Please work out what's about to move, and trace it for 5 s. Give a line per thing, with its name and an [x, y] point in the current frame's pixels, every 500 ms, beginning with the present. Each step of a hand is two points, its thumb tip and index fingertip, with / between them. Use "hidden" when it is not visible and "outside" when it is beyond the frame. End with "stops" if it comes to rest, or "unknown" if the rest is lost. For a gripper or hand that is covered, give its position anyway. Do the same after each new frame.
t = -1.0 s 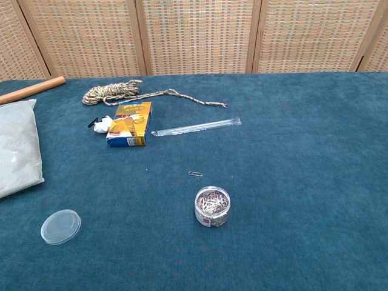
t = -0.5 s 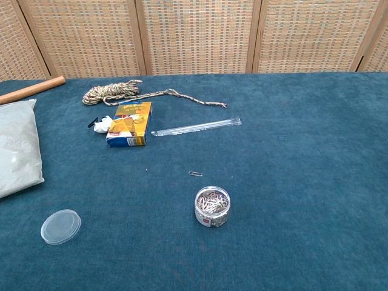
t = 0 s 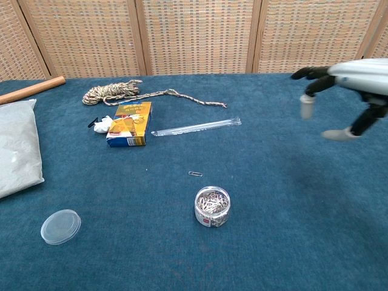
silver paper clip: [195, 174] [195, 174] [195, 174] [195, 174] [195, 174] [195, 173] [195, 173] [197, 174] [196, 172] [204, 168] [208, 189]
black and silver robot hand: [323, 135]/[306, 118] [236, 163]/[227, 152] [211, 173]/[205, 163] [203, 178]/[198, 169] [199, 177]/[196, 169] [198, 174]/[194, 166] [197, 176]/[194, 168] [196, 178]/[198, 173] [195, 175]/[198, 170] [202, 172]/[206, 167] [205, 193]/[209, 188]

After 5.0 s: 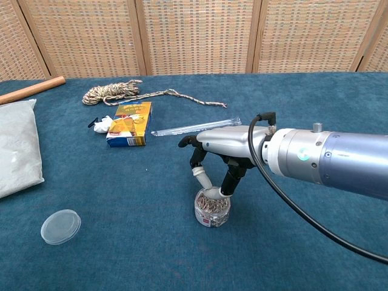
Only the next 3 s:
silver paper clip: [208, 189] [212, 191] [214, 191] [213, 196] [212, 201] stops
black and silver robot hand: [205, 193]/[209, 188] [210, 195]/[213, 190] [212, 195]/[215, 190] [213, 197]/[201, 179] [222, 184]/[187, 145] [297, 143]/[265, 100] [387, 112]/[364, 65]

